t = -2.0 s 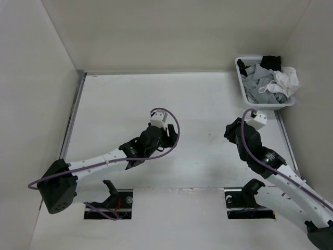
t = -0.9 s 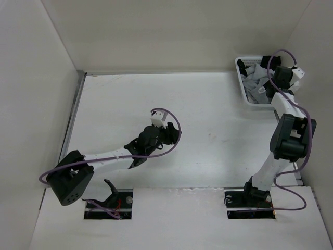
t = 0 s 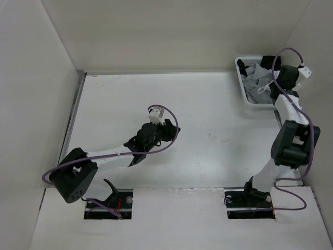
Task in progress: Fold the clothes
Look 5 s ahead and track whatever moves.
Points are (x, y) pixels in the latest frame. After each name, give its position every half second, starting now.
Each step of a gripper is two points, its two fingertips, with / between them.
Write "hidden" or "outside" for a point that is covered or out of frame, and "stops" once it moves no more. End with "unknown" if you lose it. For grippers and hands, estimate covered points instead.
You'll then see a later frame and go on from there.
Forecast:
white camisole: (284, 82) (234, 87) (192, 148) (196, 141) (196, 141) (195, 141) (195, 140) (188, 139) (164, 139) (167, 137) (191, 127)
robot's left gripper: (172, 127)/(180, 128) (154, 114)/(162, 114) (137, 116)/(144, 113) (162, 138)/(168, 138) (187, 159)/(192, 162) (185, 160)/(188, 162) (186, 162)/(187, 162) (176, 135)/(178, 136) (137, 128)/(138, 127) (141, 127)/(142, 127) (143, 119)/(144, 119)
robot's right gripper: (278, 85)/(278, 85) (265, 60)/(265, 60) (203, 84)/(203, 84) (202, 96)/(202, 96) (215, 130)/(216, 131) (216, 130)/(218, 131) (215, 130)/(218, 131) (212, 135)/(217, 138) (194, 129)/(200, 132) (185, 120)/(186, 120) (204, 102)/(204, 102)

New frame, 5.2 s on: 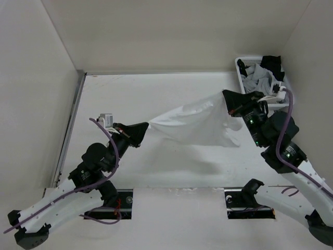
white camisole: (202, 122) (185, 126) (174, 128) (174, 129) (175, 131) (174, 137) (175, 141) (182, 140) (179, 147) (173, 139) (173, 139)
robot's left gripper: (147, 122)/(148, 122) (148, 128)/(149, 128) (133, 138)/(135, 138) (135, 139)/(136, 138) (135, 133)/(136, 132) (135, 135)/(136, 134) (134, 133)/(135, 133) (121, 122)/(122, 121) (127, 133)/(128, 132) (131, 135)/(132, 134) (132, 136)/(133, 135)
robot's right gripper: (223, 89)/(223, 89) (191, 75)/(193, 76) (190, 130)/(190, 130) (187, 149)/(189, 149) (197, 143)/(200, 143) (200, 150)/(207, 151) (200, 130)/(200, 130) (213, 133)/(213, 133) (211, 123)/(211, 123) (191, 117)/(191, 117) (187, 143)/(189, 143)

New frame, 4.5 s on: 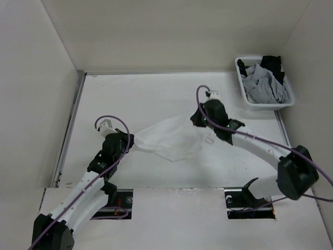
white camisole: (173, 139) (173, 139) (173, 139) (173, 139) (172, 139) (163, 139) (155, 142) (150, 145) (152, 145) (153, 145) (159, 140)
robot's left gripper: (131, 135)/(132, 134) (132, 136)/(133, 135) (133, 137)/(134, 136) (133, 136)/(134, 136) (133, 136)/(133, 135) (129, 121)/(130, 120) (127, 131)/(128, 130) (128, 135)/(129, 134) (128, 135)/(129, 134) (129, 133)/(130, 132) (116, 107)/(117, 107)
robot's right gripper: (191, 118)/(191, 118) (187, 143)/(189, 143) (187, 147)/(189, 147) (186, 151)/(188, 151) (190, 146)/(190, 146) (202, 125)/(202, 125) (176, 142)/(177, 142) (158, 154)/(161, 153) (159, 155)/(160, 155) (162, 143)/(162, 143) (210, 106)/(210, 106)

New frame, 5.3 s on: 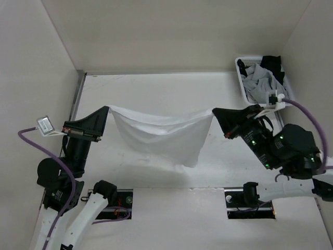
white camisole: (164, 134) (165, 118) (163, 85) (166, 126) (166, 133) (166, 120) (167, 112) stops
robot's left gripper: (108, 105)/(108, 105) (126, 87)/(127, 86) (121, 75)/(121, 74) (132, 140)/(132, 139) (132, 146)/(133, 146) (132, 109)/(133, 108) (134, 95)/(136, 91) (132, 123)/(136, 118) (136, 126)/(138, 122) (134, 125)/(135, 124) (134, 125)/(135, 124)
robot's right gripper: (213, 107)/(213, 107) (195, 78)/(195, 78) (203, 62)/(203, 62) (197, 149)/(197, 149) (196, 158)/(196, 158) (197, 105)/(197, 105) (196, 85)/(198, 86) (200, 121)/(200, 121) (200, 126)/(203, 128) (195, 128)/(199, 130) (195, 125)/(197, 127)

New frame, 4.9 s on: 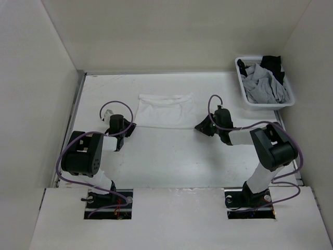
white camisole: (166, 111) (165, 111) (168, 135) (169, 134) (170, 128) (171, 129) (171, 132) (172, 135) stops
robot's left gripper: (134, 125)/(135, 124) (134, 125)/(135, 124) (129, 116)/(129, 115) (134, 122)/(135, 121) (137, 111)/(138, 110) (135, 130)/(136, 129) (136, 144)/(139, 142) (148, 134)/(151, 133) (141, 135)/(144, 133) (137, 131)/(140, 128) (139, 132)/(142, 130)
robot's right gripper: (196, 127)/(197, 128) (196, 125)/(196, 125) (208, 125)/(208, 125) (204, 125)/(204, 125) (202, 108)/(202, 108) (205, 133)/(205, 133) (206, 141)/(207, 142) (196, 130)/(196, 130) (199, 129)/(199, 129) (203, 135)/(207, 137) (205, 134)/(205, 134)

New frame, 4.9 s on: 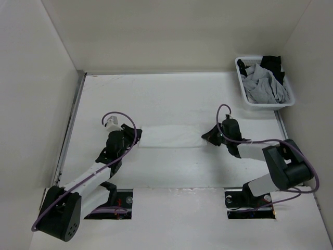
white camisole: (172, 136) (176, 136) (180, 135) (183, 135) stops
robot's left gripper: (138, 132)/(141, 130) (150, 135)/(153, 133) (149, 131)/(152, 130) (145, 133)/(148, 131) (155, 142)/(161, 140) (153, 143)/(160, 142) (162, 137)/(168, 136) (167, 136)/(170, 136) (167, 138)/(171, 138) (167, 140)/(168, 140) (160, 143)/(165, 142)
robot's right gripper: (203, 136)/(203, 136) (213, 122)/(213, 122) (180, 130)/(180, 130) (170, 135)/(170, 135) (202, 135)/(205, 135) (205, 142)/(205, 142) (198, 127)/(202, 128) (197, 125)/(200, 126) (197, 125)/(197, 125) (197, 125)/(197, 125) (198, 118)/(202, 120)

